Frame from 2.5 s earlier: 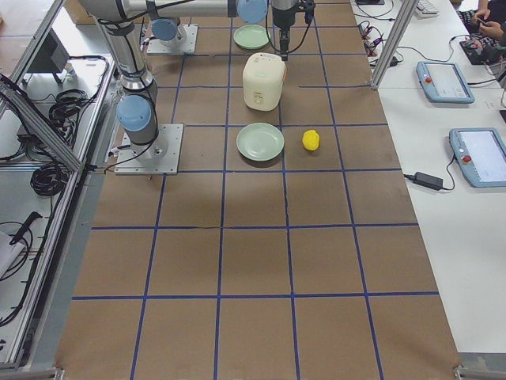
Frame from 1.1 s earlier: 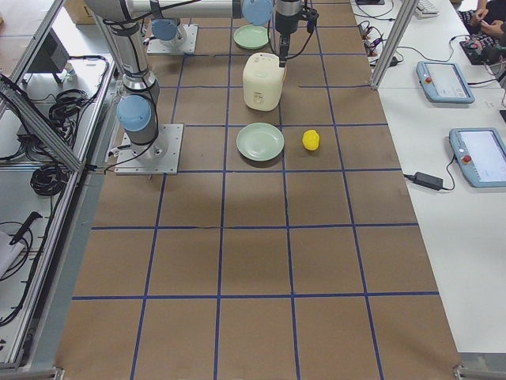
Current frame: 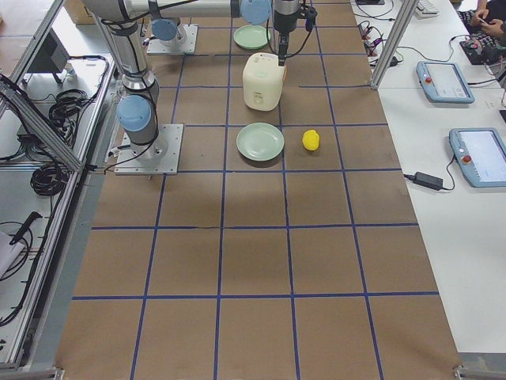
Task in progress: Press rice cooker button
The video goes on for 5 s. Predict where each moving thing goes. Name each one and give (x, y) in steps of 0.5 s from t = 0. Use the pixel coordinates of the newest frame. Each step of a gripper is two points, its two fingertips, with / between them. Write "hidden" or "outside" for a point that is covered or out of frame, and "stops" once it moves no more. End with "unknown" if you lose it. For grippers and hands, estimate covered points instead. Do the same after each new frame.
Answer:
robot's right gripper: (283, 49)/(282, 65) (282, 48)/(281, 64) (282, 48)/(280, 64) (282, 48)/(280, 64) (281, 47)/(279, 62) (278, 45)/(276, 59) (275, 56)/(274, 64) (269, 63)/(269, 64) (265, 67)/(265, 67) (261, 70)/(261, 70) (259, 73)/(258, 73)

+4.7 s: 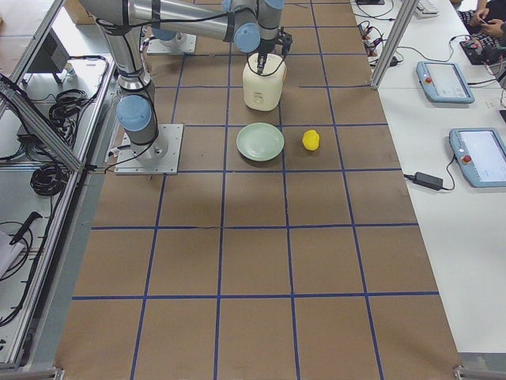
cream rice cooker: (263, 81) (263, 81) (263, 81) (263, 81) (264, 77) (265, 73) stops
robot's right gripper: (260, 72)/(259, 72) (258, 73)/(258, 74) (258, 73)/(258, 74) (258, 73)/(258, 74) (259, 71)/(259, 72) (270, 61)/(270, 62) (279, 60)/(279, 62) (282, 47)/(283, 60) (279, 36)/(279, 51) (276, 45)/(275, 60) (278, 50)/(277, 66)

